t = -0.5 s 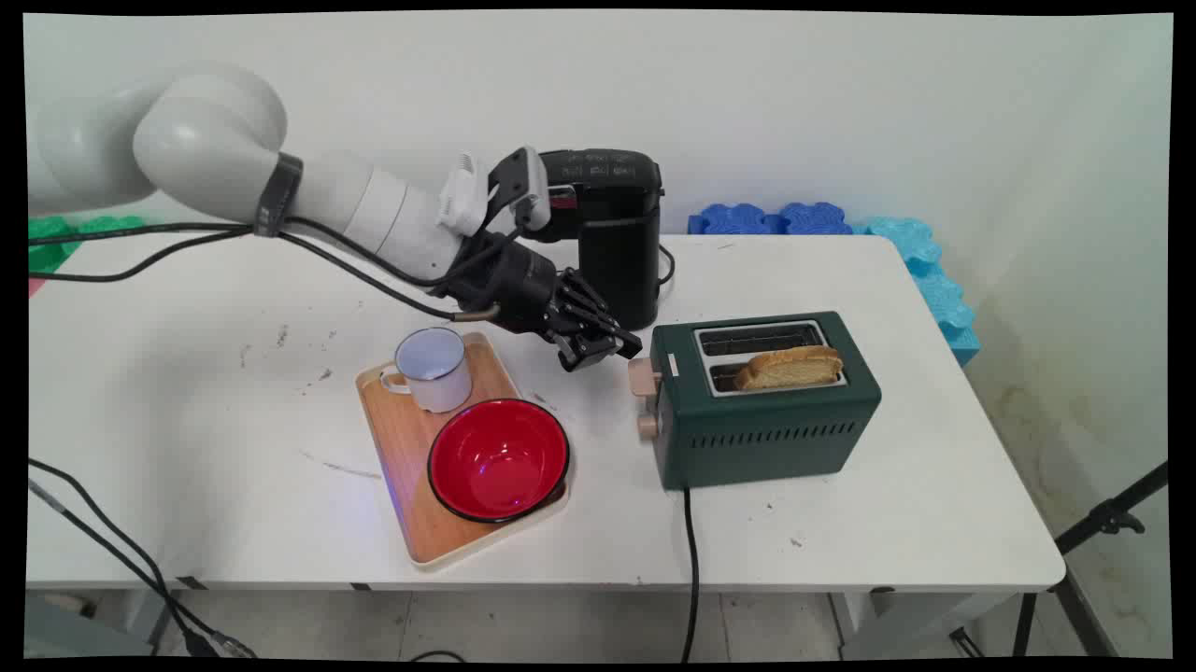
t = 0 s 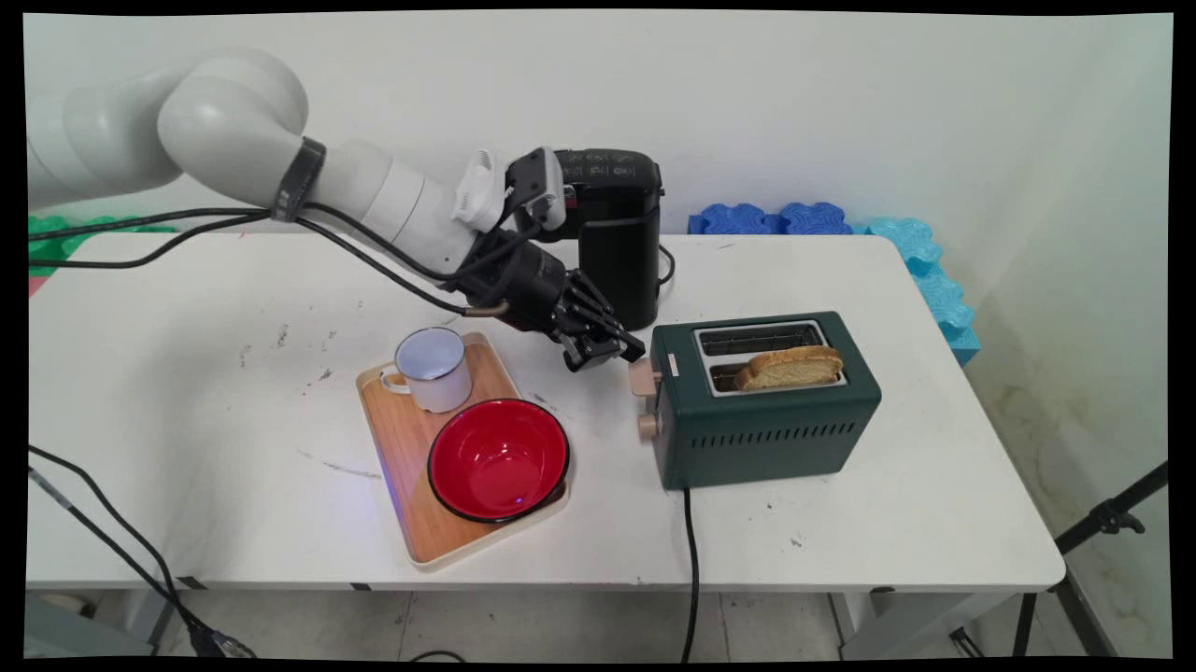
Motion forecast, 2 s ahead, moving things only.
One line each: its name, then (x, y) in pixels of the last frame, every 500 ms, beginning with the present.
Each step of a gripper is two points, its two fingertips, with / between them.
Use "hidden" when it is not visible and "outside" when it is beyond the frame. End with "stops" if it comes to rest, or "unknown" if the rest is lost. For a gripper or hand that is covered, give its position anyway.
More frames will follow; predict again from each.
beige toaster lever: (641, 377) (643, 381) (643, 388) (643, 401) (641, 408)
black robot gripper: (643, 347)/(635, 357) (649, 359)/(641, 368) (656, 370)/(648, 379) (652, 382)/(645, 391) (651, 389)/(643, 399)

